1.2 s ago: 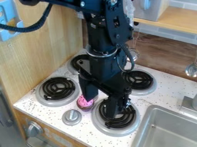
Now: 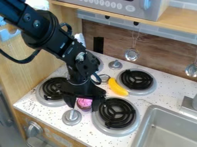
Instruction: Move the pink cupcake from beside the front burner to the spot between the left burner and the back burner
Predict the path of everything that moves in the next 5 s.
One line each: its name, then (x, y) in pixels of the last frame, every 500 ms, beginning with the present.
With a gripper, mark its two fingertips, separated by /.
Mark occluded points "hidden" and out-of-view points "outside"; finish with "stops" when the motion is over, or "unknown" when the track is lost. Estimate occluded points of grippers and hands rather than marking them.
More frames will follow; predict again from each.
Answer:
pink cupcake: (85, 103) (85, 103) (85, 103) (86, 102) (86, 102) (87, 102) (90, 99) (92, 89) (91, 78) (88, 77) (85, 78)
black robot gripper: (73, 108)/(95, 111) (69, 103)/(90, 103) (68, 103)/(88, 102) (75, 103)/(94, 102) (76, 103)/(95, 101) (78, 104)/(96, 102) (81, 101)/(99, 99) (83, 91)/(101, 89) (83, 80)/(99, 77) (80, 80)/(96, 77) (77, 81)/(93, 77)

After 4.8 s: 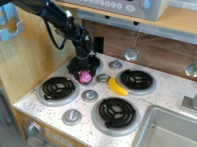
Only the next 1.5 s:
black robot gripper: (77, 80)/(93, 77) (76, 79)/(92, 76) (72, 73)/(91, 71) (69, 66)/(89, 65)

